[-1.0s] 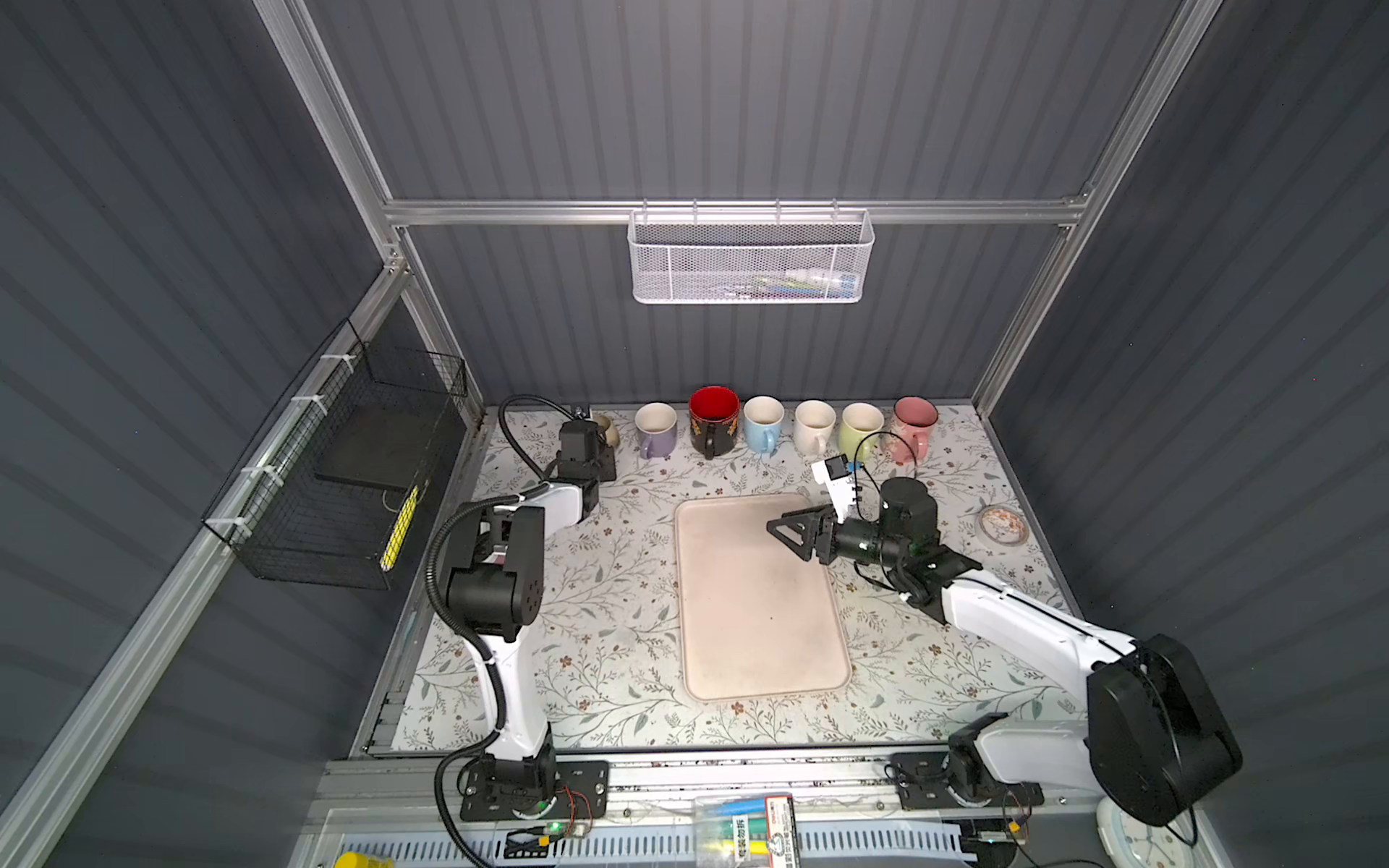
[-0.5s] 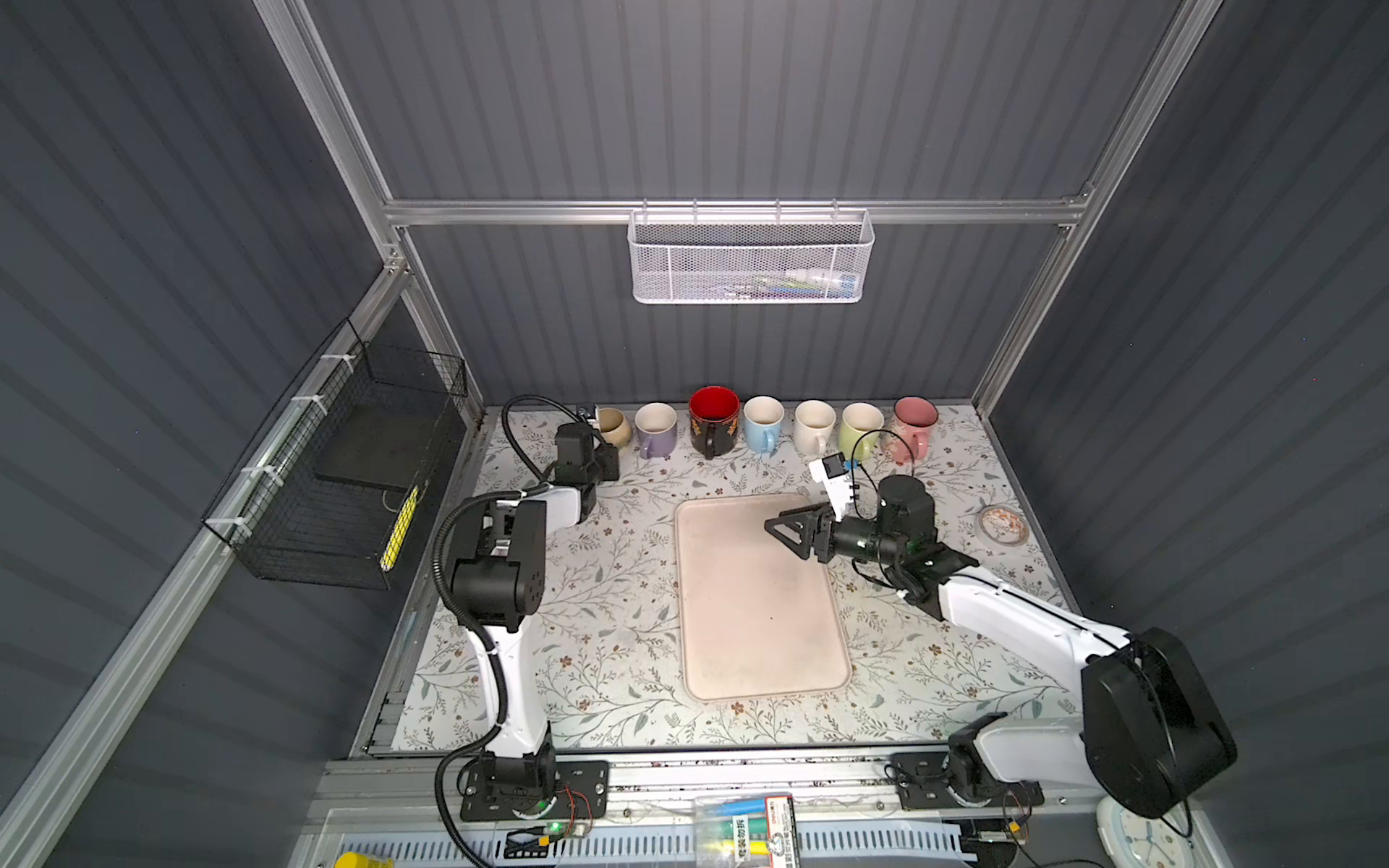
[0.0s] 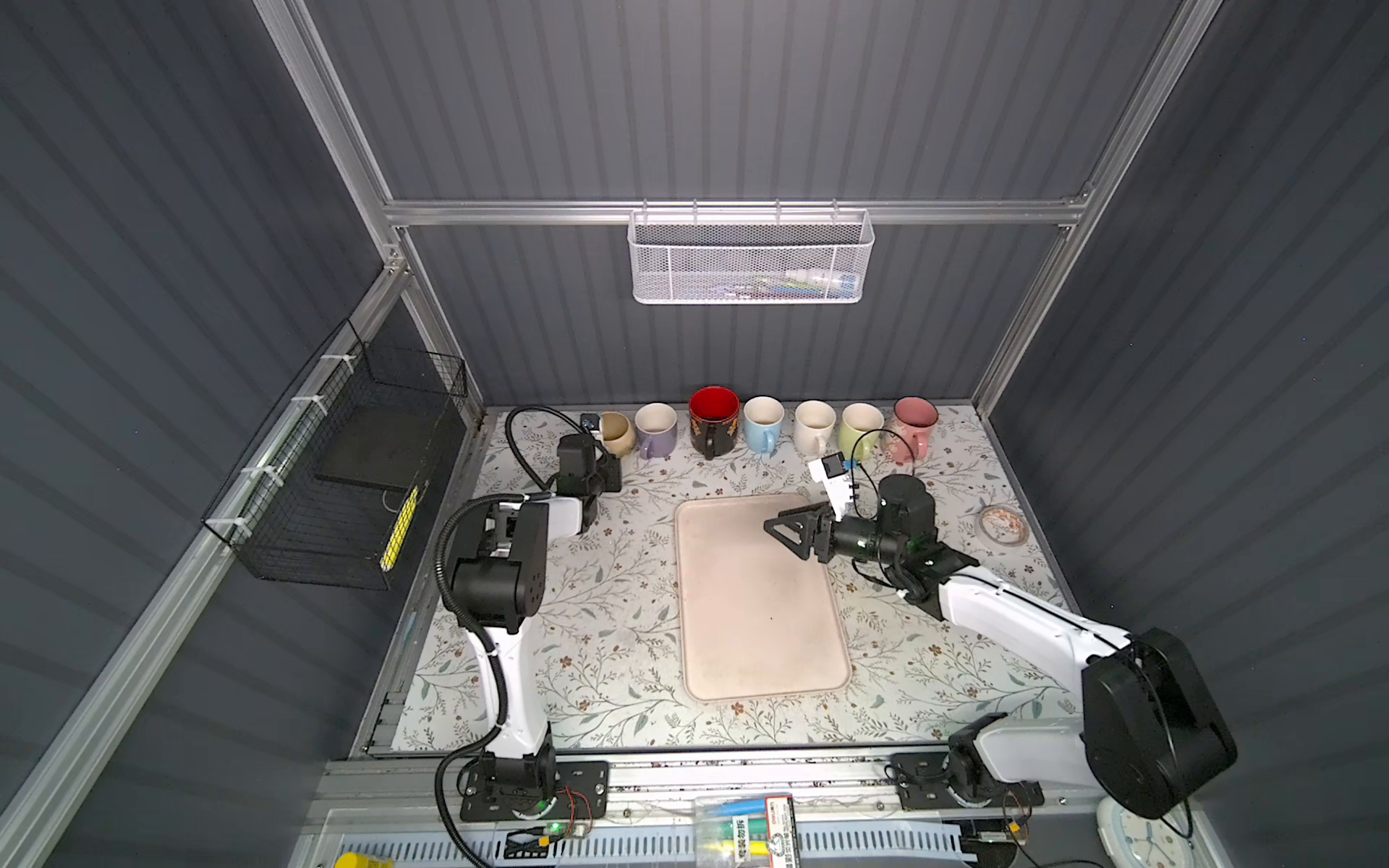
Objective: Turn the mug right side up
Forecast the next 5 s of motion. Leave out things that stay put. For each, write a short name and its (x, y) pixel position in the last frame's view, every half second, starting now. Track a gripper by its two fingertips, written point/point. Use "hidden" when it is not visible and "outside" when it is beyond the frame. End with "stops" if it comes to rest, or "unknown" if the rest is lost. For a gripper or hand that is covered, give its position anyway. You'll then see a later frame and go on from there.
robot's left gripper: (597, 457)/(613, 457) (582, 451)/(616, 451) (545, 437)/(601, 438) (534, 513)/(590, 512) (549, 526)/(600, 526) (534, 544)/(586, 539) (538, 522)/(590, 518) stops
robot's right gripper: (765, 525)/(779, 517) (774, 515)/(788, 505) (822, 487)/(860, 474) (875, 527)/(932, 528) (907, 521)/(965, 529) (907, 527)/(964, 533) (909, 504)/(962, 510) stops

